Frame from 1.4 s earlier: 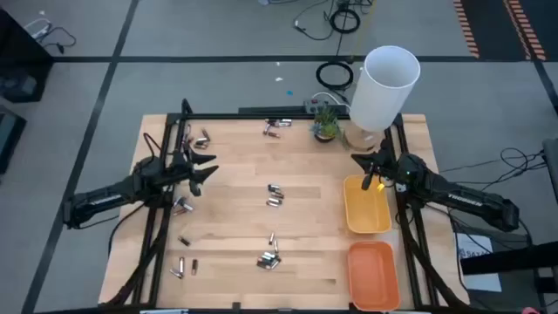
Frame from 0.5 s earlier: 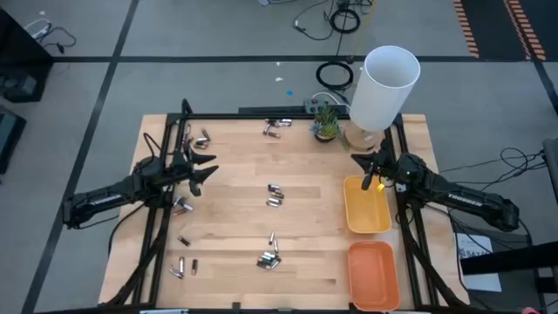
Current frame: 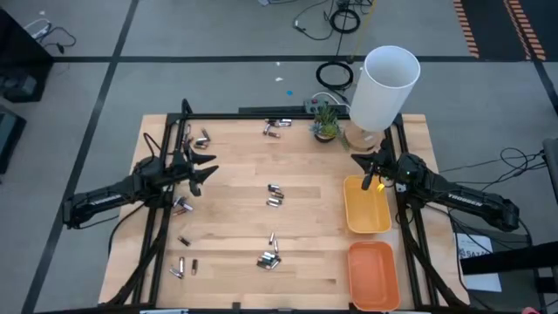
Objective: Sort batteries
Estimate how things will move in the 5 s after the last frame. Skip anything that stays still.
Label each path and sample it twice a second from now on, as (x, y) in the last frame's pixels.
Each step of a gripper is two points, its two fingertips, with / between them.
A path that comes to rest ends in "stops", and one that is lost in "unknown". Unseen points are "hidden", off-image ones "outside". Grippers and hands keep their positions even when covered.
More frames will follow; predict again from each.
robot's left gripper: (217, 157)/(219, 167) (217, 157)/(219, 167) (217, 157)/(219, 167) (217, 157)/(219, 167) (217, 158)/(219, 167) (217, 158)/(218, 165) (216, 159)/(215, 169) (229, 165)/(229, 175) (235, 165)/(236, 176) (236, 156)/(237, 169) (236, 157)/(237, 169)
robot's right gripper: (350, 156)/(350, 156) (350, 156)/(350, 156) (350, 156)/(350, 156) (350, 156)/(350, 156) (351, 153)/(351, 153) (354, 146)/(354, 146) (353, 151)/(353, 149) (300, 181)/(300, 174) (277, 191)/(277, 185) (281, 196)/(282, 190) (280, 193)/(282, 187)

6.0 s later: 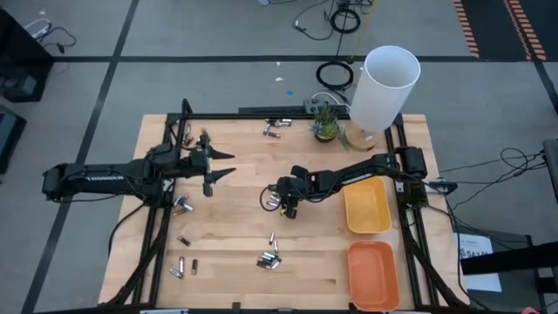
black and copper battery: (277, 194) (277, 194) hidden hidden hidden hidden hidden (371, 217) (371, 220) (371, 224) (371, 228)
robot's left gripper: (236, 157)/(237, 169) (236, 157)/(237, 169) (236, 157)/(237, 169) (236, 160)/(237, 172) (236, 159)/(236, 171) (236, 162)/(237, 174) (235, 167)/(236, 178) (235, 177)/(234, 188) (234, 187)/(233, 198) stops
robot's right gripper: (281, 196)/(283, 190) (283, 195)/(283, 194) (288, 191)/(288, 190) (335, 197)/(336, 196) (367, 208)/(368, 206) (366, 210)/(369, 207) (364, 213)/(372, 204) (291, 198)/(295, 188) (283, 203)/(287, 195) (278, 206)/(282, 197) (278, 203)/(281, 195)

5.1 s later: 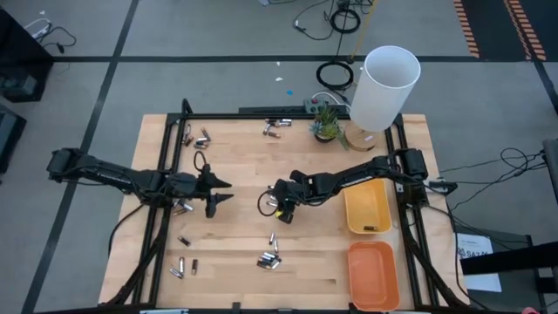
silver and black battery: (276, 200) (284, 202) (291, 204) (298, 206) hidden hidden hidden hidden hidden hidden hidden
robot's left gripper: (232, 187)/(234, 196) (233, 187)/(234, 197) (233, 188)/(234, 198) (238, 194)/(237, 204) (239, 192)/(238, 203) (242, 189)/(242, 200) (232, 232)/(230, 241) (205, 249)/(209, 258) (194, 261)/(200, 268) (187, 265)/(196, 271) (191, 267)/(198, 273)
robot's right gripper: (278, 202)/(281, 196) (279, 204)/(281, 199) (284, 202)/(284, 201) (303, 210)/(303, 209) (351, 261)/(352, 259) (382, 274)/(382, 273) (383, 266)/(386, 262) (379, 270)/(384, 264) (345, 264)/(348, 255) (329, 250)/(331, 240) (326, 242)/(328, 233)

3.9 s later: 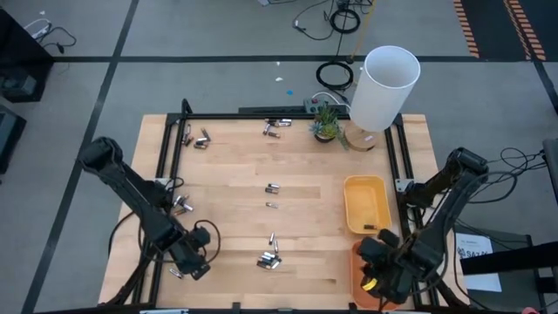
black and copper battery: hidden hidden hidden hidden (253, 245) (261, 242) (269, 236) (272, 231) (273, 229) (306, 213) hidden
robot's left gripper: (195, 260)/(201, 268) (188, 264)/(196, 270) (191, 268)/(198, 274) (201, 262)/(203, 264) (241, 251)/(241, 254) (266, 240)/(266, 244) (271, 237)/(271, 241) (275, 230)/(275, 233) (276, 228)/(276, 232) (266, 221)/(267, 235) (252, 215)/(254, 227)
robot's right gripper: (358, 267)/(361, 259) (329, 251)/(331, 241) (327, 245)/(329, 236) (320, 232)/(323, 223) (297, 241)/(297, 231) (282, 242)/(281, 229) (270, 246)/(270, 227) (268, 236)/(268, 222) (268, 229)/(268, 227) (299, 214)/(299, 212) (343, 203)/(344, 201)

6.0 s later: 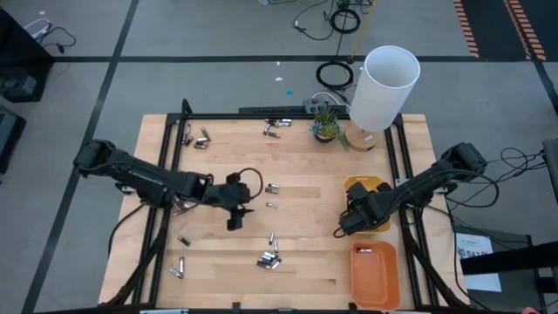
black and copper battery: (272, 190) (272, 190) (272, 190) (272, 190) (286, 194) (297, 199) (297, 203) (298, 203) (298, 202) (304, 194) (339, 188)
robot's left gripper: (254, 198)/(255, 209) (267, 180)/(267, 191) (270, 187)/(270, 195) (270, 191)/(270, 194) (283, 192)/(283, 195) (297, 201)/(296, 204) (297, 204)/(295, 208) (298, 203)/(297, 206) (299, 202)/(297, 206) (300, 194)/(296, 205) (280, 180)/(280, 193)
robot's right gripper: (360, 203)/(366, 199) (347, 187)/(354, 182) (337, 184)/(344, 178) (337, 184)/(343, 178) (322, 187)/(328, 180) (300, 205)/(303, 196) (297, 211)/(299, 200) (296, 209)/(298, 198) (294, 203)/(295, 199) (298, 197)/(299, 195) (336, 187)/(337, 186)

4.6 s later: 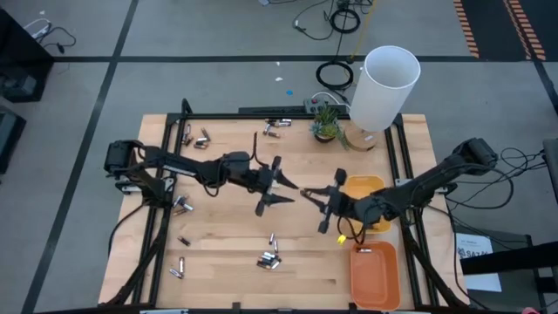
black and copper battery: (305, 192) (347, 187) hidden hidden hidden hidden hidden hidden hidden hidden hidden
silver battery: (272, 205) (272, 205) (272, 205) (272, 205) (272, 205) (272, 205) (272, 205) (283, 204) (282, 198) stops
robot's left gripper: (298, 188)/(294, 201) (279, 181)/(279, 194) (280, 182)/(279, 195) (279, 194)/(277, 207) (275, 202)/(273, 215) (274, 202)/(273, 211) (274, 205)/(274, 207) (287, 204)/(286, 206) (287, 201)/(286, 203) (290, 201)/(290, 203) (291, 197)/(291, 199)
robot's right gripper: (304, 193)/(305, 191) (345, 188)/(346, 187) (355, 193)/(358, 191) (348, 196)/(357, 188) (311, 199)/(317, 186) (306, 202)/(311, 189) (306, 200)/(311, 188) (303, 202)/(308, 190) (287, 209)/(292, 195) (281, 208)/(286, 195) (281, 202)/(284, 194)

